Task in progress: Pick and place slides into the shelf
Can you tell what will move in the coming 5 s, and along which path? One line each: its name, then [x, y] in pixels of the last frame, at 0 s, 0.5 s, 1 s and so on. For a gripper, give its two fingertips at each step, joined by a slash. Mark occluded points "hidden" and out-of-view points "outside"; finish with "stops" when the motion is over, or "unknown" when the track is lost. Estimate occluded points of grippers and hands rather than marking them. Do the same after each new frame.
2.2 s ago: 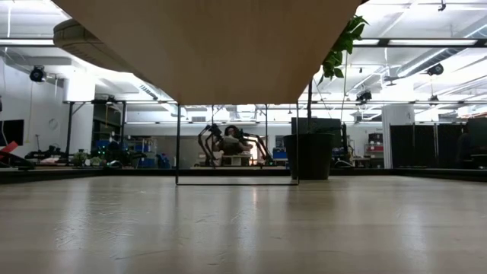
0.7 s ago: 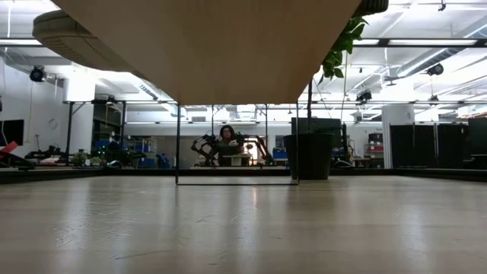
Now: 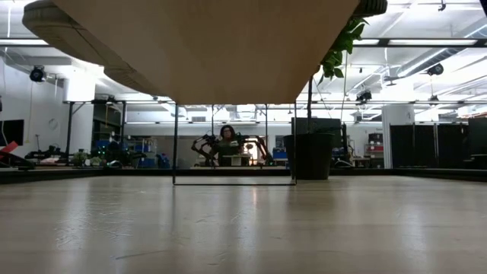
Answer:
white shoe: [146, 76] [144, 70] [140, 65] [134, 72] stops
black slide: [355, 9] [354, 9] [353, 9] [353, 9] [353, 9] [353, 9] [353, 9] [353, 9] [353, 9] [365, 5] hidden

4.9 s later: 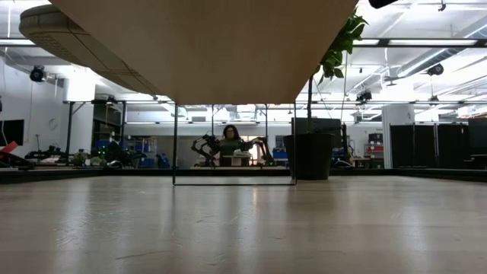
wooden shelf with black metal legs: [218, 72] [218, 72] [214, 72] [210, 72] [205, 72] stops
white shoe: [84, 38] [81, 36] [76, 35] [70, 33] [64, 32] stops
white shoe: [134, 72] [134, 72] [129, 72] [124, 72] [119, 72] stops
black slide: hidden hidden hidden hidden [336, 15] [348, 14] [356, 14] stops

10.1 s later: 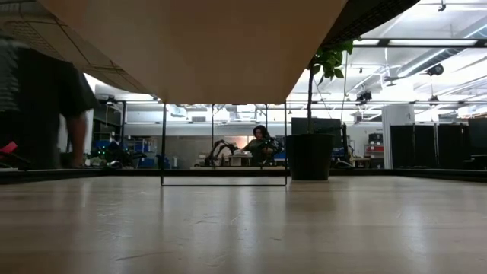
left gripper: outside outside outside outside outside outside [109, 44]/[114, 47] [115, 56]/[119, 59] [118, 69]/[123, 72] [120, 81]/[124, 84] [121, 86]/[125, 89]
right gripper: outside outside outside outside outside outside outside outside [393, 27]/[393, 31] [391, 48]/[391, 53] [391, 59]/[391, 63]

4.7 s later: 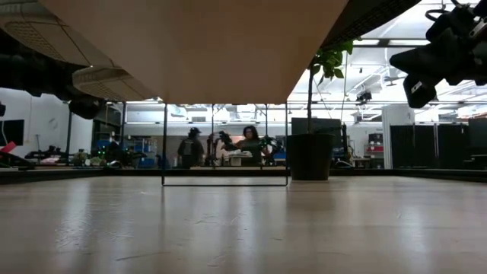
white shoe: [120, 82] [121, 75] stops

